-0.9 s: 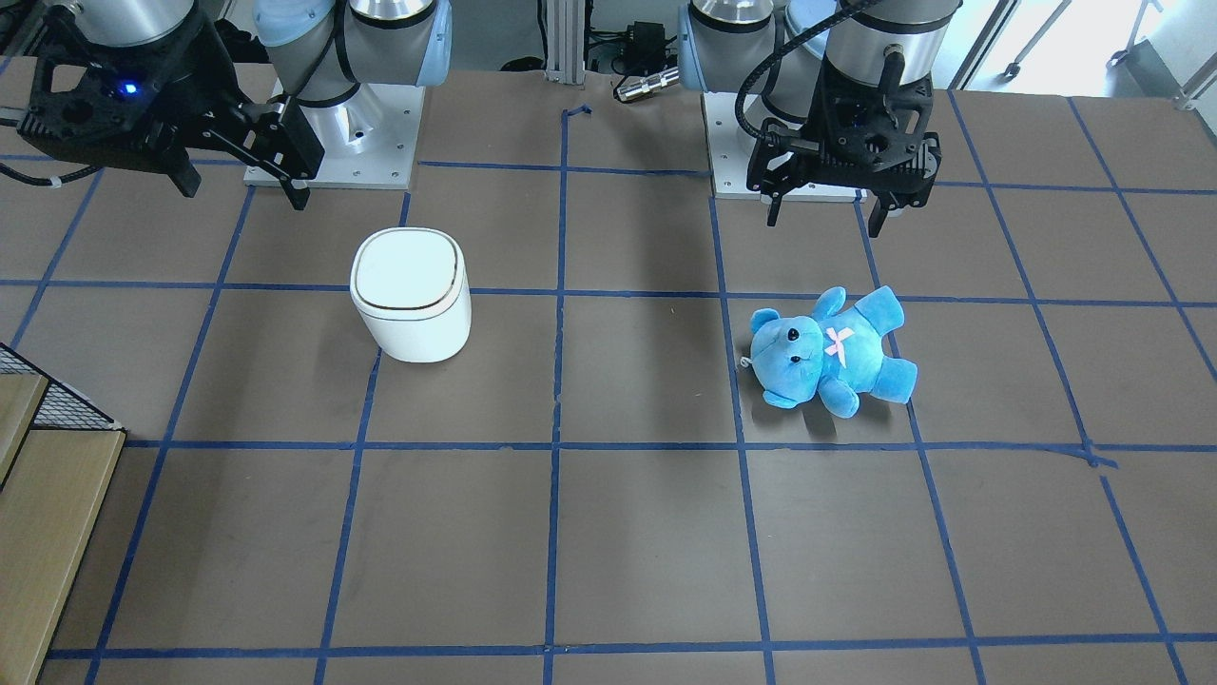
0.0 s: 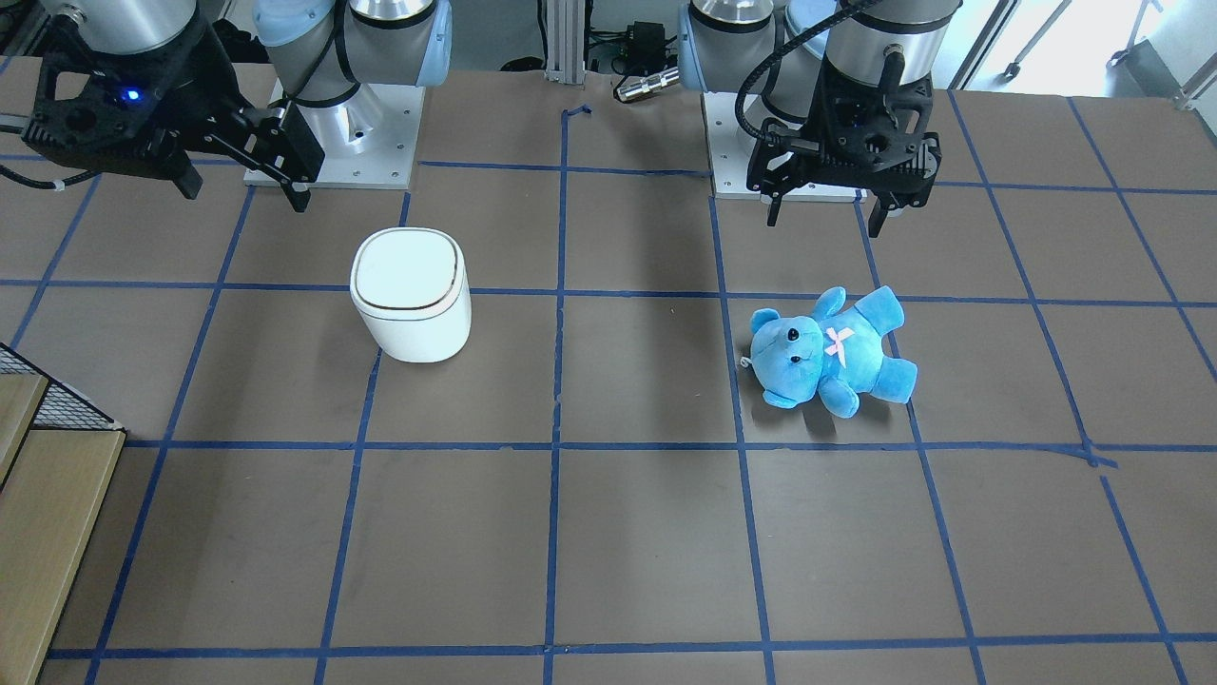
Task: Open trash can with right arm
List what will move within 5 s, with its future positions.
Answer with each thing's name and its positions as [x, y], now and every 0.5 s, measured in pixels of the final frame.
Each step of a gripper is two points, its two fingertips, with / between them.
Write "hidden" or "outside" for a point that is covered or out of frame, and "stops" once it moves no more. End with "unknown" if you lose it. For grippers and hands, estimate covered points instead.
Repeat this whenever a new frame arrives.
robot's right gripper: [299, 203]/[199, 189] [292, 206]/[192, 190] [297, 208]/[198, 192] [306, 210]/[209, 195] [308, 213]/[226, 200] [303, 218]/[263, 211] [315, 223]/[315, 223] [348, 233]/[348, 233] [361, 237]/[360, 237] [369, 236]/[369, 236] [372, 237]/[371, 237]

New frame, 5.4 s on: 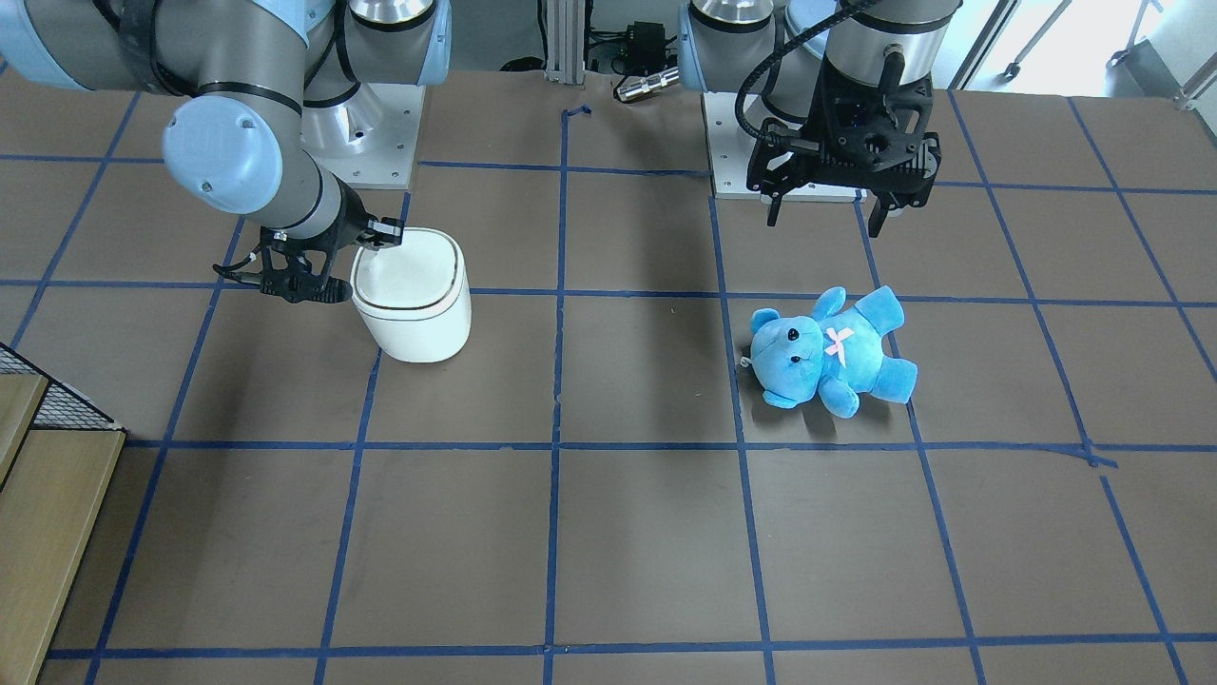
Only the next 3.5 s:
white trash can lid: [405, 266] [406, 266] [408, 265] [409, 264] [416, 255] [422, 247] stops
robot's right gripper: [372, 241]/[372, 241] [374, 251]/[374, 251] [372, 252]/[372, 252] [361, 255]/[360, 255] [338, 253]/[292, 246] [312, 236]/[224, 220] [306, 226]/[211, 209] [310, 223]/[215, 207]

